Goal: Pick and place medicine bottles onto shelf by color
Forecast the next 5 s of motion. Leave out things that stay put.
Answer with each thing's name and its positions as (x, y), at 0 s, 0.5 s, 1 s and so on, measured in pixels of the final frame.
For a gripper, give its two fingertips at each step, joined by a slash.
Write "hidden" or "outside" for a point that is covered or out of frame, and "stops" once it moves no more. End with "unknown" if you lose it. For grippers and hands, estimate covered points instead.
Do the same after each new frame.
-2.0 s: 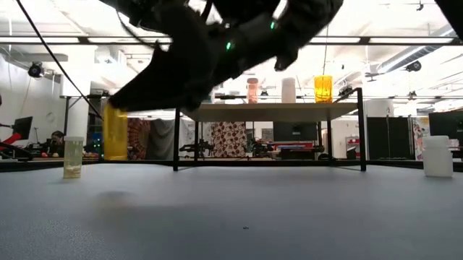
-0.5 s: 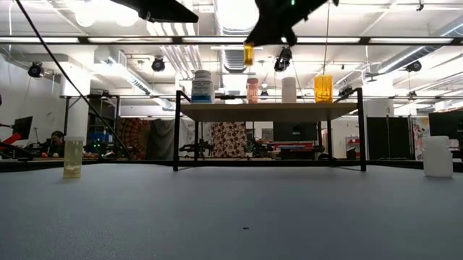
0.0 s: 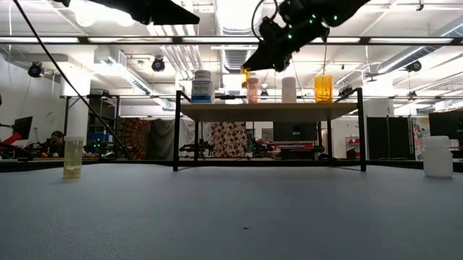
slim amber pill bottle: (245, 78) (247, 94) (250, 92) hidden hidden hidden hidden hidden hidden hidden hidden
robot's right gripper: (245, 64)/(247, 66) (248, 84)/(248, 86) (251, 83)/(250, 84) (252, 89)/(251, 90) (252, 91)/(251, 92) (252, 91)/(251, 93) (251, 90)/(251, 92) (257, 63)/(257, 66) (279, 18)/(275, 27) (326, 0)/(320, 19) (433, 82)/(436, 90)

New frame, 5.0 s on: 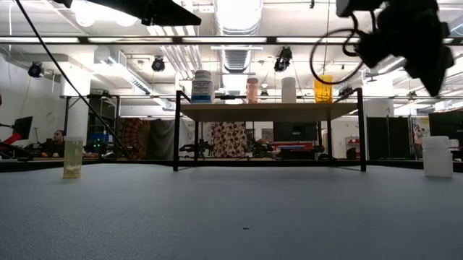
white plastic medicine bottle: (438, 157) (438, 157) (438, 157) (440, 156) (431, 126) (369, 58) (291, 31) (276, 60) (286, 88) (286, 95) (284, 98)
robot's right gripper: (433, 82)/(436, 90) (430, 114)/(438, 115) (434, 141)/(442, 139) (441, 140)/(445, 139) (457, 118)/(458, 122) (372, 26)/(372, 39) (295, 23)/(296, 27) (280, 49)/(282, 49) (287, 88)/(290, 89) (286, 90)/(289, 91) (284, 91)/(288, 92)

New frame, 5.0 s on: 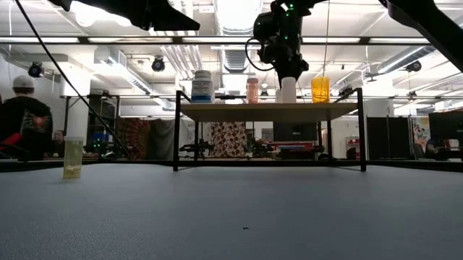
robot's right gripper: (284, 91)/(288, 92) (282, 79)/(286, 80) (283, 86)/(283, 86) (283, 92)/(283, 92) (283, 91)/(284, 91) (282, 89)/(283, 89) (282, 89)/(282, 89) (283, 88)/(283, 88) (285, 84)/(285, 84) (290, 85)/(290, 85) (293, 92)/(293, 92)

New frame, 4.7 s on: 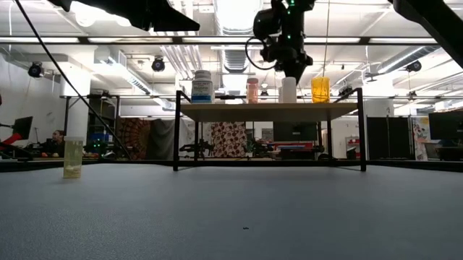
robot's right gripper: (293, 91)/(293, 91) (293, 92)/(293, 92) (292, 89)/(292, 89) (286, 45)/(286, 45) (306, 13)/(306, 14) (447, 15)/(447, 16) outside outside outside outside outside

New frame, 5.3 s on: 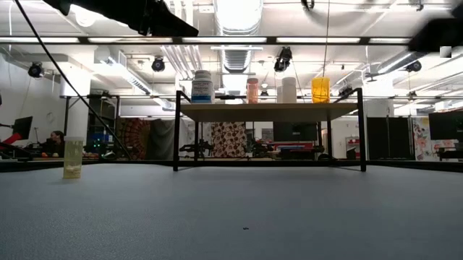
wide amber pill bottle: hidden (295, 1) (293, 16) (307, 52) (311, 77) (311, 85) (311, 93) (311, 97) stops
robot's right gripper: outside outside (307, 7)/(307, 7) (319, 49)/(319, 49) (318, 81)/(318, 81) (320, 91)/(320, 91) (320, 93)/(320, 93) stops

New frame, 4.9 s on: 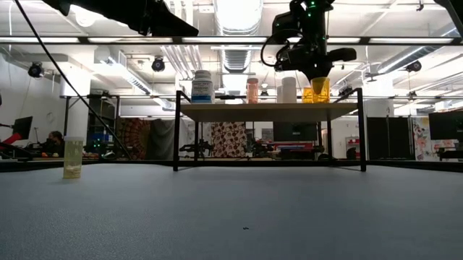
robot's right gripper: (317, 94)/(317, 94) (317, 94)/(316, 94) (319, 94)/(313, 94) (319, 92)/(313, 92) (320, 85)/(315, 85) (299, 74)/(298, 74) (299, 89)/(299, 89) (305, 93)/(305, 93) (309, 93)/(309, 93) (311, 91)/(311, 91) (321, 92)/(321, 92)

